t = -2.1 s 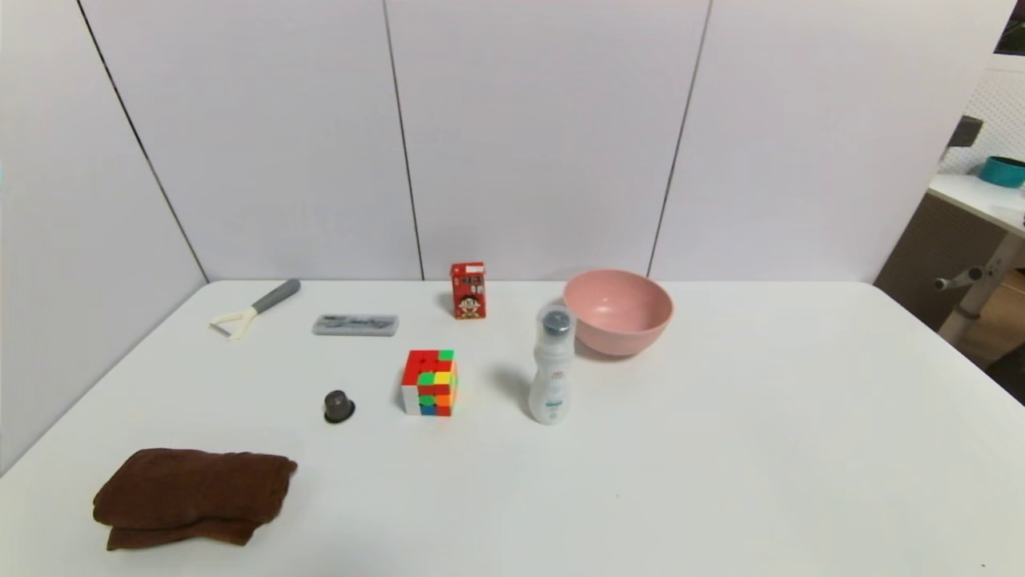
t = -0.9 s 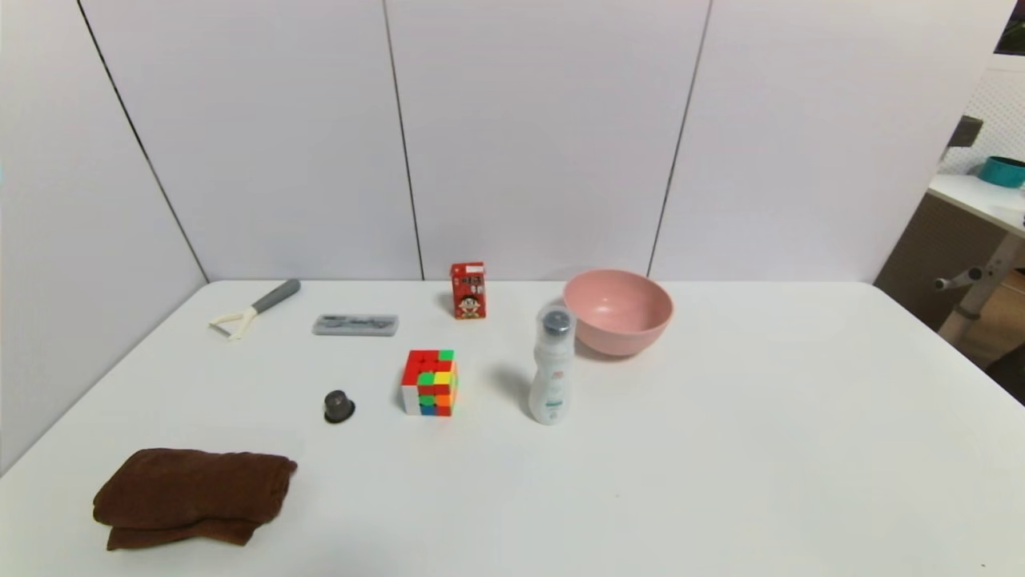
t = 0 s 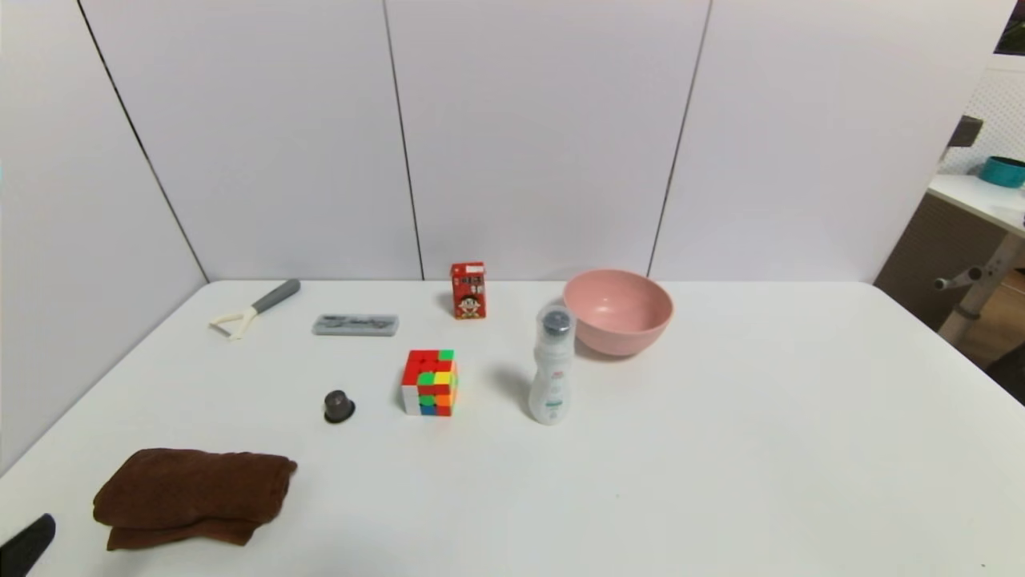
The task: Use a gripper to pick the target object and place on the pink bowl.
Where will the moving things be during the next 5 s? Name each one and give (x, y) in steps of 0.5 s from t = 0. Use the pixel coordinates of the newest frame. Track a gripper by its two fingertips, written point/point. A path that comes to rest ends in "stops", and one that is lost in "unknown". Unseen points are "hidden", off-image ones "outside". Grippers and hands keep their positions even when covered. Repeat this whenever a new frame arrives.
brown towel: (194, 495) (194, 495) (194, 495) (194, 495) (194, 495) (194, 495) (194, 495) (195, 495) (198, 495) (233, 448) (288, 370)
robot's left gripper: outside/(41, 510) outside/(117, 411) (90, 374)/(173, 427) (148, 408)/(169, 495) (182, 425)/(166, 522) (201, 439)/(174, 535) (215, 449)/(184, 542) (226, 450)/(197, 536) (222, 477)/(212, 508) (224, 466)/(218, 486) (300, 356)/(298, 374)

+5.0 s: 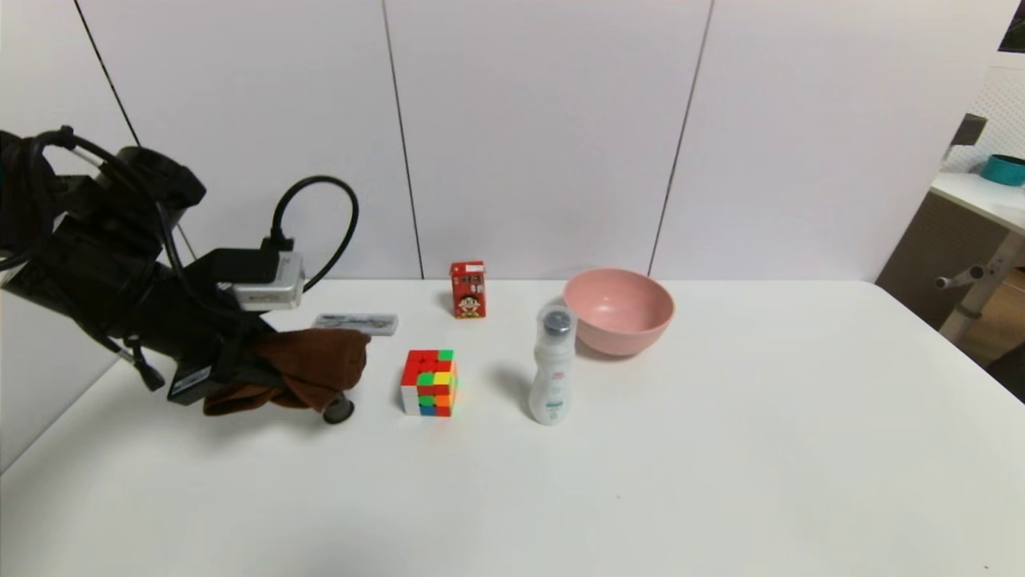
brown towel: (288, 370) (379, 254) (508, 170) (589, 157) (629, 187) (633, 212) (631, 224) (631, 235) (634, 245) (634, 259) (626, 289)
robot's left gripper: (300, 356)/(298, 374) (388, 242)/(389, 259) (507, 166)/(515, 181) (587, 139)/(599, 150) (625, 193)/(637, 203) (626, 211)/(637, 221) (626, 222)/(637, 232) (625, 233)/(636, 243) (627, 242)/(638, 252) (618, 237)/(649, 265) (613, 234)/(655, 271)

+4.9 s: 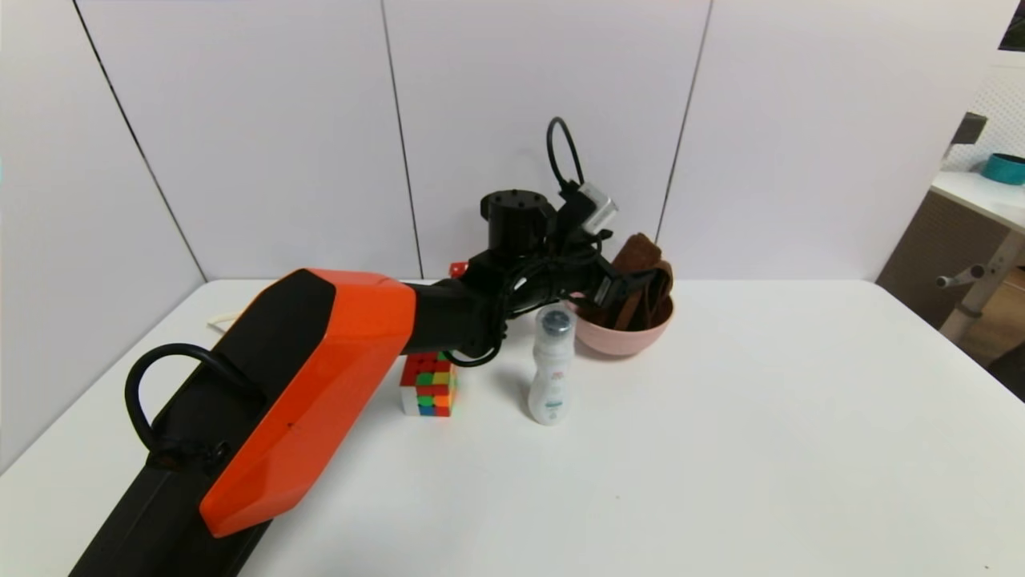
robot's left gripper: (614, 234)/(654, 271) (604, 217)/(649, 257) (597, 213)/(645, 254) (593, 231)/(639, 271) (561, 183)/(610, 226) (430, 169)/(483, 217) (226, 281)/(292, 351) (60, 424)/(150, 492) (6, 551)/outside outside outside

